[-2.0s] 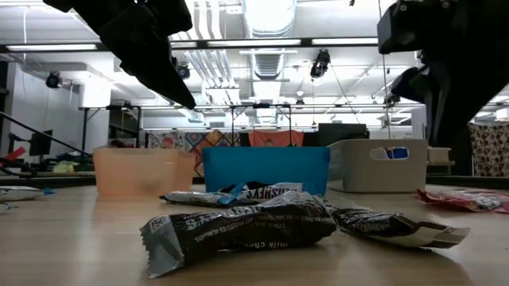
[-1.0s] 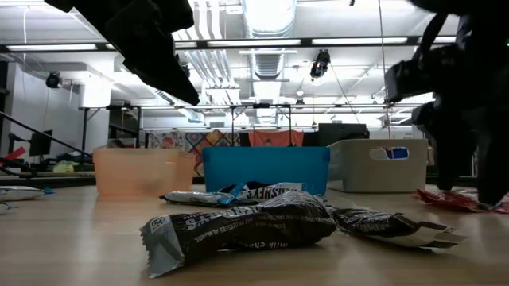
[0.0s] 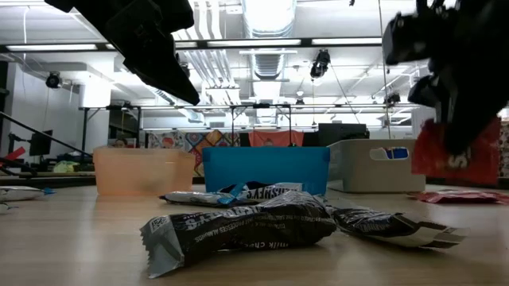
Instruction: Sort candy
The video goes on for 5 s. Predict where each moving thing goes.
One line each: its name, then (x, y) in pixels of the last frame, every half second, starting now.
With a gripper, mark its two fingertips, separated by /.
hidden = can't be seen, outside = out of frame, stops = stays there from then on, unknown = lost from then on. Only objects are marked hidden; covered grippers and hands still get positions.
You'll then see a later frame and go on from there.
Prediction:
red Skittles packet: (455, 151) (379, 78) (369, 116) hidden hidden hidden hidden hidden hidden hidden hidden
white and blue Hershey's bar: (200, 198) (200, 198) (200, 198) (200, 198) (200, 198) (200, 198) (200, 198) (199, 198) (201, 193) (201, 122) (187, 107)
robot's left gripper: (196, 101)/(196, 99) (197, 101)/(196, 99) (200, 95)/(199, 93) (200, 91)/(199, 88) (197, 91)/(195, 87) (195, 109)/(180, 104) (201, 183)/(184, 195) (200, 193)/(189, 206) (197, 197)/(195, 199) (199, 147)/(198, 147) (172, 80)/(172, 80)
robot's right gripper: (451, 147)/(447, 148) (370, 80)/(371, 81) (356, 121)/(357, 121) (360, 142)/(364, 141) (358, 135)/(366, 134) (357, 113)/(363, 116) (360, 107)/(365, 111) stops

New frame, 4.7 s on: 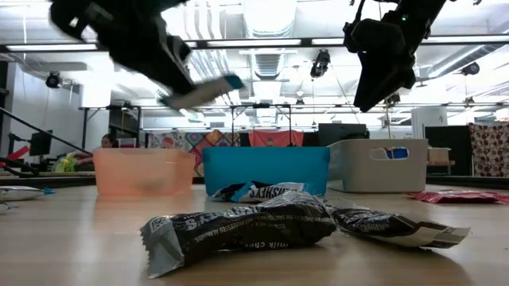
white and blue Hershey's bar: (200, 93) (177, 116) (154, 138) hidden hidden hidden hidden hidden hidden hidden hidden
robot's left gripper: (195, 91)/(194, 91) (157, 99)/(157, 99) (143, 141)/(144, 141) (143, 151)/(145, 154) (161, 125)/(164, 127) (193, 64)/(194, 61) (193, 62)/(194, 59) (193, 62)/(194, 59) (194, 69)/(194, 66) stops
robot's right gripper: (358, 104)/(363, 109) (357, 104)/(362, 109) (355, 103)/(360, 108) (354, 103)/(360, 108) (351, 84)/(356, 93) (431, 85)/(436, 96) (493, 109)/(484, 114) (493, 149)/(465, 149) (486, 188)/(460, 179) (475, 208)/(455, 199) (469, 202)/(467, 201)

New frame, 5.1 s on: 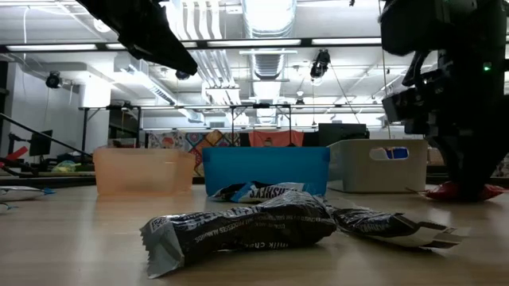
red Skittles packet: (463, 191) (424, 158) (385, 125) hidden hidden hidden hidden hidden hidden hidden hidden
white and blue Hershey's bar: (21, 193) (21, 193) (21, 193) (21, 193) (21, 193) (21, 193) (21, 193) (55, 161) (110, 108) (145, 90) (149, 125)
robot's left gripper: (194, 71)/(195, 69) (196, 69)/(197, 66) (141, 78)/(138, 68) (56, 114)/(54, 109) (30, 131)/(35, 130) (10, 175)/(19, 177) (6, 203)/(14, 205) (7, 188)/(7, 188) (121, 82)/(120, 81) (161, 90)/(161, 90) (164, 128)/(164, 129)
robot's right gripper: (466, 195)/(465, 194) (390, 73)/(389, 74) (362, 98)/(363, 99) (364, 114)/(367, 114) (352, 111)/(357, 111) (347, 109)/(353, 110) (346, 109)/(352, 110) (346, 109)/(352, 110) (346, 108)/(351, 109) (321, 87)/(317, 93) (314, 75)/(310, 81)

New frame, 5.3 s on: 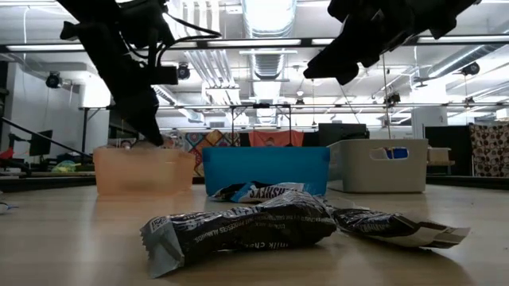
red Skittles packet: hidden hidden hidden hidden hidden hidden hidden hidden (474, 192) (463, 192) (460, 191)
robot's left gripper: (159, 143)/(159, 144) (168, 130)/(169, 132) (186, 103)/(187, 103) (187, 85)/(187, 83) stops
robot's right gripper: (309, 67)/(306, 73) (320, 69)/(317, 79) (396, 86)/(397, 97) (471, 74)/(476, 86) outside outside outside outside outside (440, 98)/(440, 98) (461, 143)/(471, 146)

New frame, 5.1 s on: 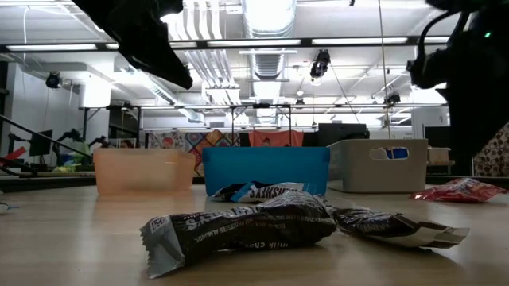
red Skittles packet: (460, 191) (461, 193) (455, 191) (404, 114) (349, 117) (353, 141) hidden hidden hidden hidden hidden
robot's left gripper: (189, 85)/(190, 84) (190, 85)/(191, 83) (190, 85)/(191, 83) (190, 85)/(191, 83) (192, 83)/(193, 81) (192, 83)/(192, 81) (198, 91)/(199, 88) (209, 105)/(208, 103) (209, 93)/(207, 90) stops
robot's right gripper: (458, 151)/(470, 154) (454, 192)/(467, 189) (452, 186)/(452, 186) (398, 111)/(398, 111) (356, 112)/(356, 112) (361, 132)/(361, 132) (357, 134)/(363, 133) (348, 125)/(355, 125) (349, 89)/(347, 94) (323, 117)/(320, 120) (297, 172)/(302, 168)

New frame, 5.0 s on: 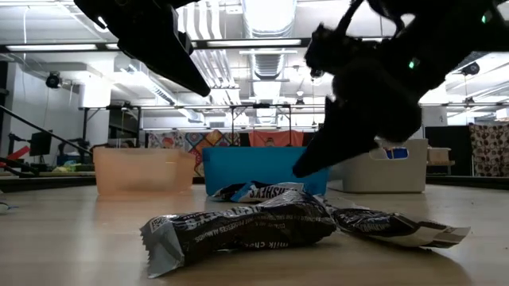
white and blue Hershey's bar: (273, 193) (271, 193) (270, 136) (269, 79) (268, 69) (267, 59) (261, 50) (219, 75) (156, 121) hidden hidden
robot's left gripper: (206, 92)/(203, 89) (211, 90)/(210, 87) (235, 69)/(235, 63) (232, 71)/(230, 55) (237, 62)/(235, 42) (256, 53)/(256, 52) (247, 44)/(247, 44) (206, 56)/(206, 56) (144, 108)/(144, 108) (143, 117)/(143, 118) (158, 93)/(157, 92)
robot's right gripper: (297, 172)/(302, 168) (289, 201)/(295, 196) (296, 192)/(297, 191) (293, 85)/(293, 85) (290, 66)/(290, 66) (286, 67)/(286, 68) (285, 72)/(285, 72) (279, 85)/(284, 86) (275, 85)/(282, 87) (277, 88)/(283, 91) (281, 85)/(286, 89)

